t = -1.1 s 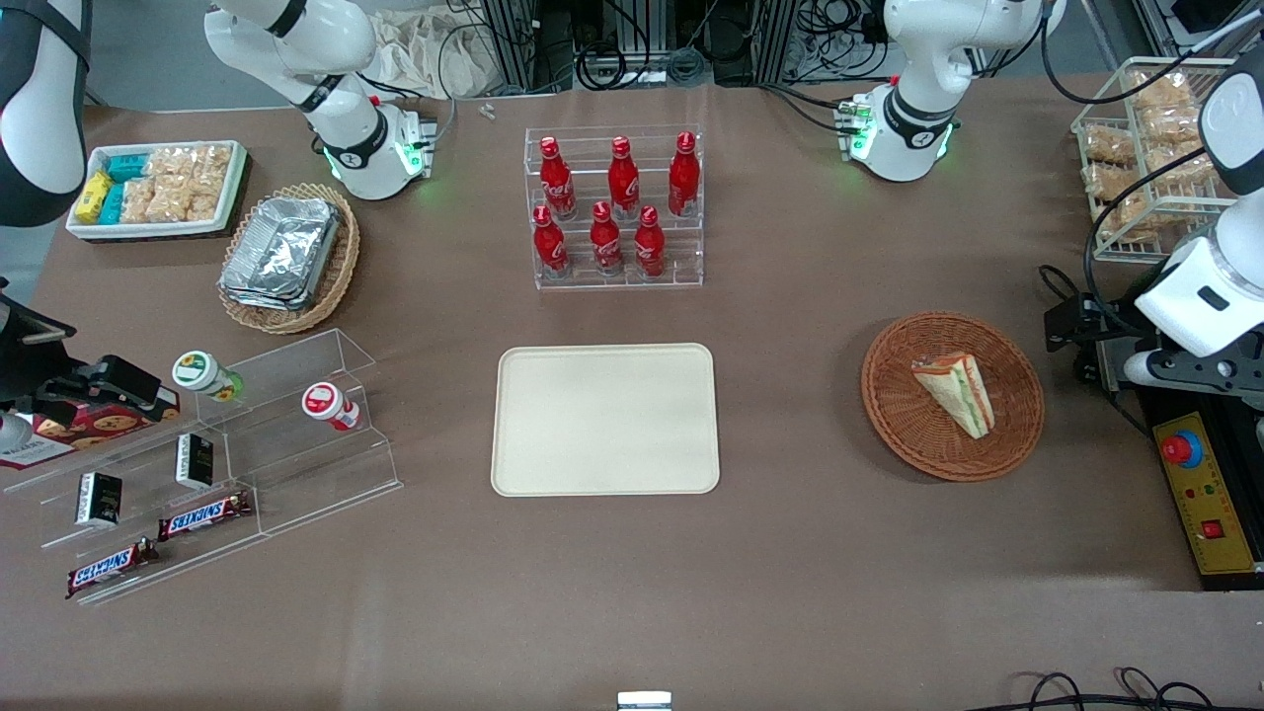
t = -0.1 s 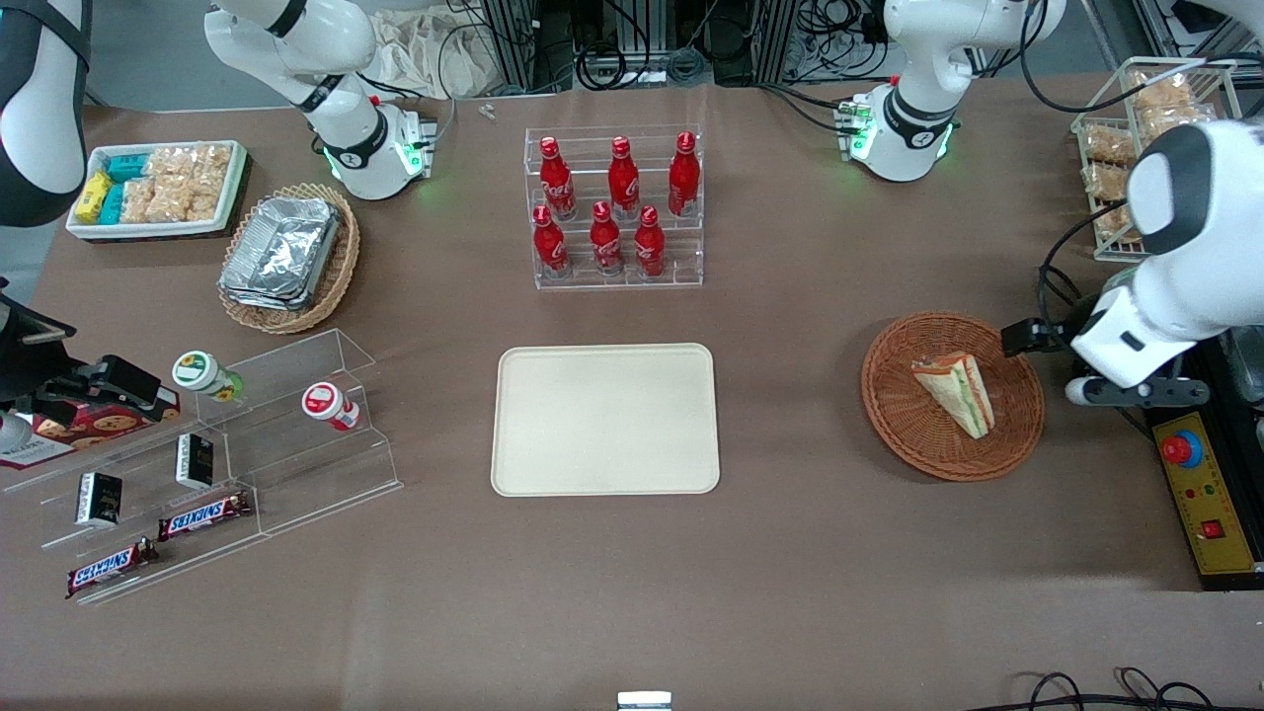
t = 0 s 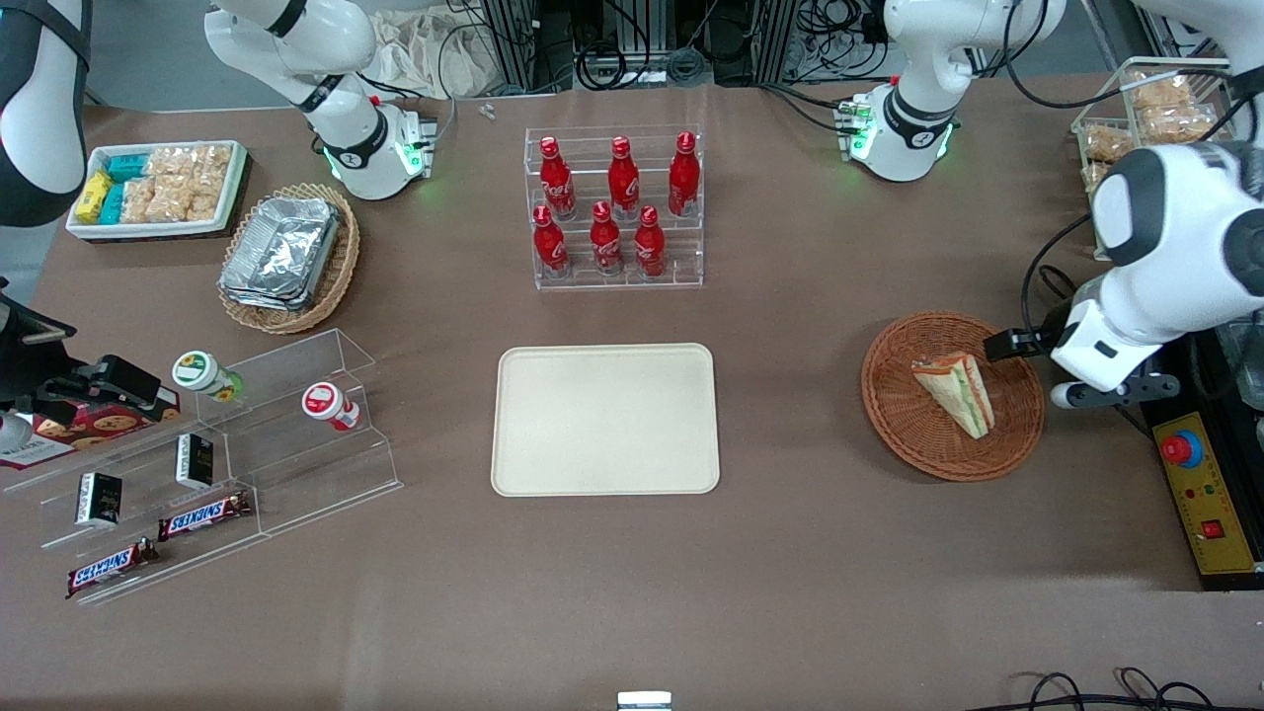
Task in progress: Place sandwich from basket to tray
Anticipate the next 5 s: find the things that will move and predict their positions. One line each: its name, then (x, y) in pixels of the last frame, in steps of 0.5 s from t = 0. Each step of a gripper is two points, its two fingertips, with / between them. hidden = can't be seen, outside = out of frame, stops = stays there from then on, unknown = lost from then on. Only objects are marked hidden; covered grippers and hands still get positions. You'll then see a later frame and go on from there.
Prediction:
wrapped triangular sandwich: (958, 391) (958, 391) (958, 391) (958, 391) (966, 396) (985, 388) (971, 373) hidden hidden hidden hidden
gripper: (992, 357)/(1054, 350) (968, 374)/(1012, 344) (942, 389)/(981, 356) (937, 389)/(970, 359) (948, 394)/(960, 380) (980, 382)/(989, 373) (999, 358)/(1011, 350) (824, 339)/(838, 338) (704, 400)/(716, 398) (685, 417)/(696, 416) (678, 419)/(693, 417)

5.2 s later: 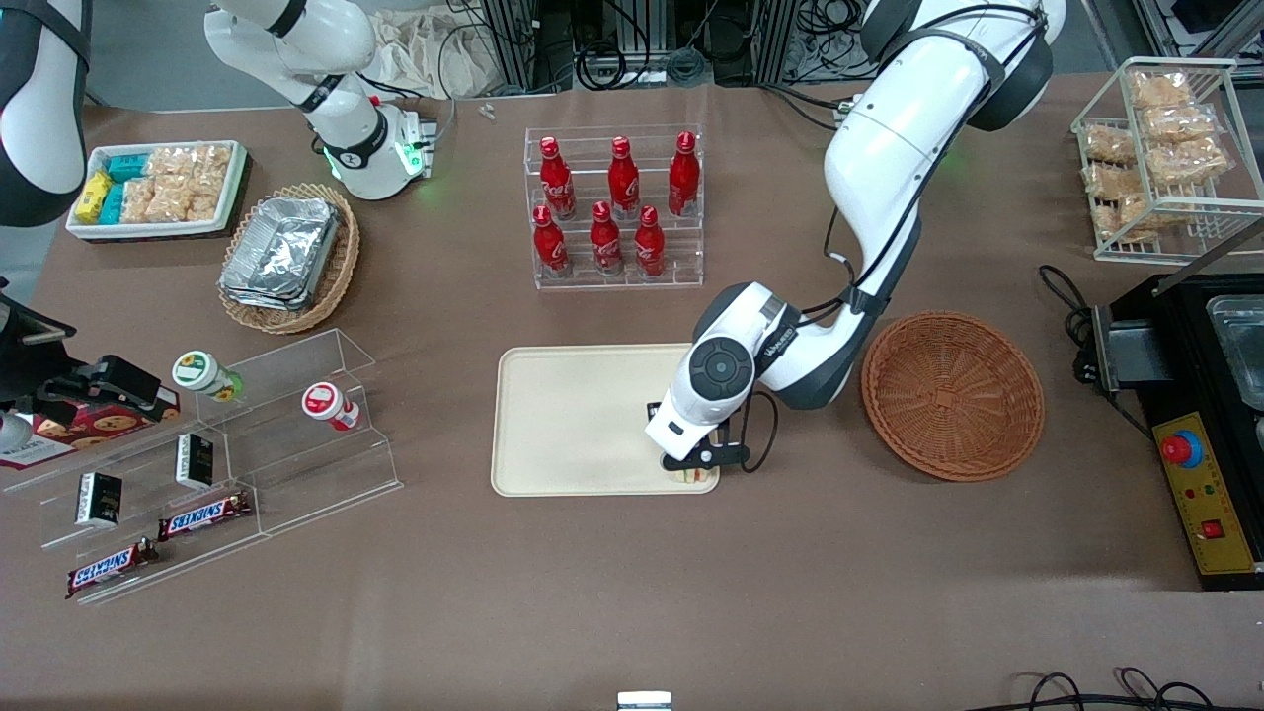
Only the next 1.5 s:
gripper: (675, 421)/(702, 418) (665, 430)/(719, 422) (730, 439)/(791, 424) (868, 402)/(938, 397)

